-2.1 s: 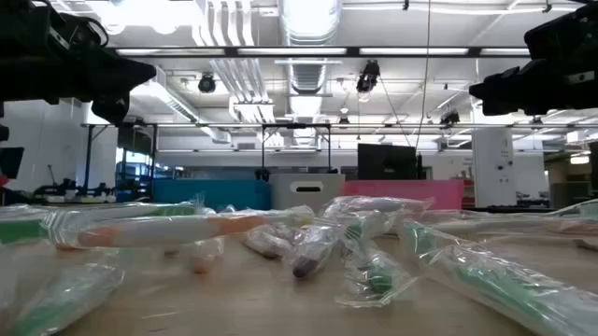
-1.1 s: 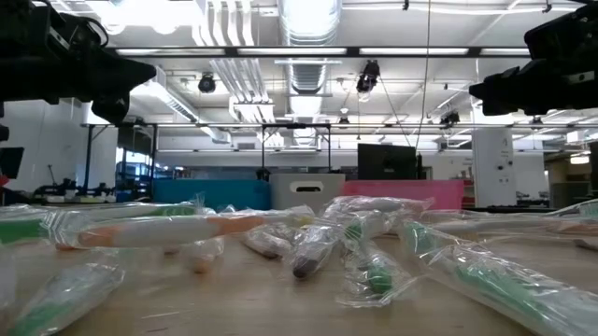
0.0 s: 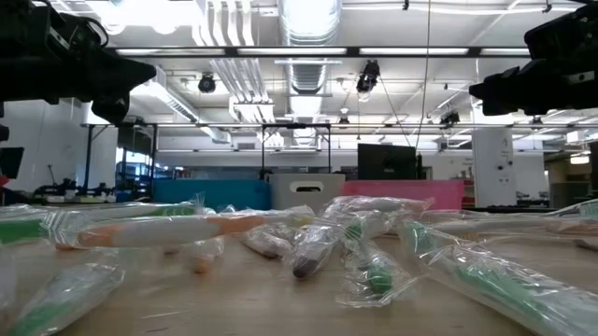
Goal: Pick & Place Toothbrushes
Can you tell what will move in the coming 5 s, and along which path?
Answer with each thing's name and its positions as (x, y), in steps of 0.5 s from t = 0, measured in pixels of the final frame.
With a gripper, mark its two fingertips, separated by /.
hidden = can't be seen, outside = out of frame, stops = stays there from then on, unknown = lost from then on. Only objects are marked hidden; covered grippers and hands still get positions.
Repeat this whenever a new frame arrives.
robot's right gripper: (469, 92)/(469, 92) (471, 29)/(471, 30) (445, 62)/(445, 62) (414, 62)/(414, 62) (371, 94)/(371, 94) (376, 85)/(376, 85) (402, 80)/(402, 80) (454, 104)/(454, 104) (473, 144)/(473, 144) (485, 152)/(485, 152) (464, 133)/(464, 133)

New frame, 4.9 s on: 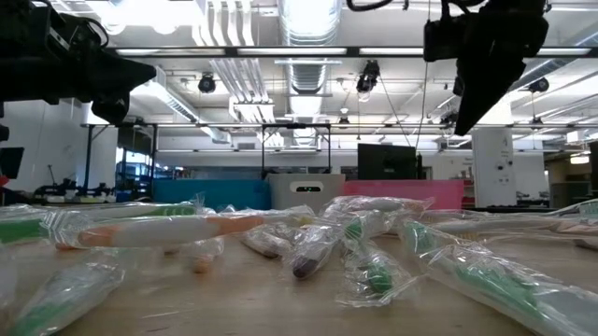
robot's right gripper: (460, 134)/(460, 134) (491, 136)/(491, 136) (483, 136)/(483, 136) (490, 149)/(492, 150) (497, 173)/(500, 171) (499, 185)/(501, 181) (514, 208)/(511, 201) (522, 228)/(517, 218) (493, 185)/(494, 185) (484, 161)/(482, 166) (489, 144)/(487, 148)

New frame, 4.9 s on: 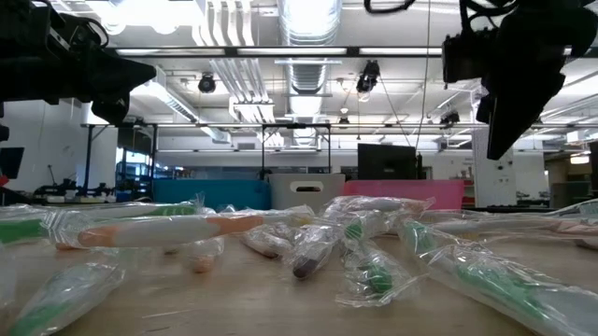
wrapped purple and white toothbrush: hidden hidden hidden hidden hidden hidden hidden hidden hidden (583, 212) (570, 175)
robot's right gripper: (493, 153)/(491, 157) (496, 119)/(495, 121) (551, 110)/(550, 111) (540, 147)/(539, 147) outside outside outside outside outside outside outside

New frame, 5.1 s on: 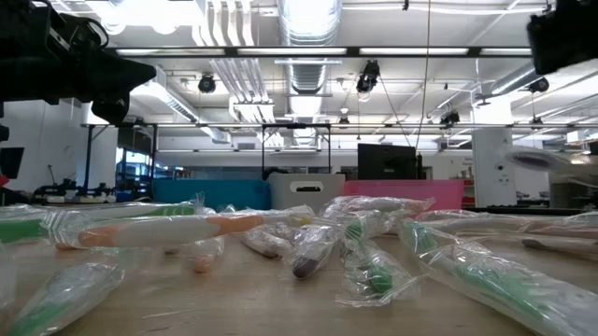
wrapped purple and white toothbrush: (566, 166) (525, 150) (452, 141) (404, 136) (391, 142) (389, 160) (391, 175) (400, 186) hidden hidden hidden
robot's right gripper: outside (496, 144)/(497, 144) (420, 138)/(421, 138) (383, 130)/(385, 130) (373, 135)/(375, 135) (380, 158)/(381, 158) (395, 177)/(397, 177) (405, 188)/(407, 188) (410, 202)/(411, 202) stops

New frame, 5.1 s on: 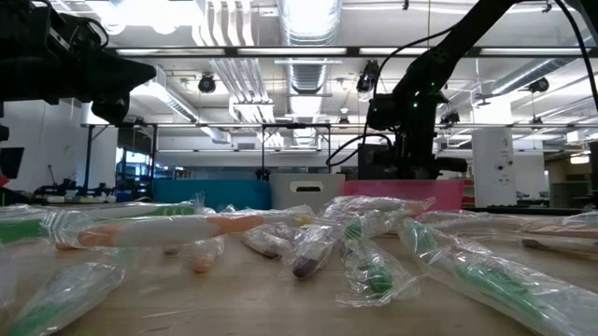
robot's right gripper: (406, 205)/(416, 206) (383, 186)/(397, 189) (377, 160)/(388, 164) (386, 128)/(391, 130) (408, 100)/(409, 101) (467, 106)/(467, 106) (506, 146)/(505, 146) (499, 177)/(495, 178) (488, 193)/(485, 193) (500, 218)/(498, 217) (503, 229)/(502, 228)

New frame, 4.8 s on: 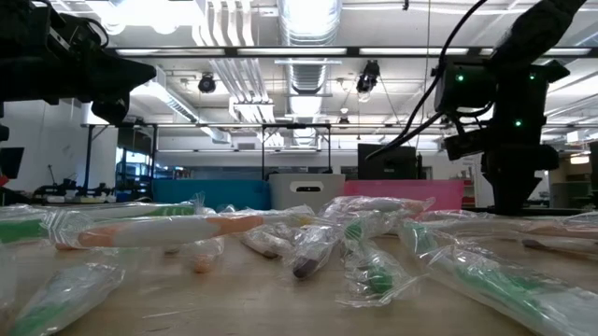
wrapped orange and white toothbrush: (510, 222) (510, 222) (510, 222) (475, 183) (418, 115) (360, 79) (312, 85) (305, 116) (307, 142) (309, 151) (309, 159)
robot's right gripper: (504, 230)/(503, 228) (498, 226)/(498, 226) (501, 225)/(501, 225) (466, 183)/(466, 183) (410, 115)/(410, 116) (353, 77)/(354, 78) (306, 88)/(306, 89) (299, 118)/(300, 119) (304, 144)/(305, 145) (307, 153)/(309, 153) (306, 159)/(307, 160)

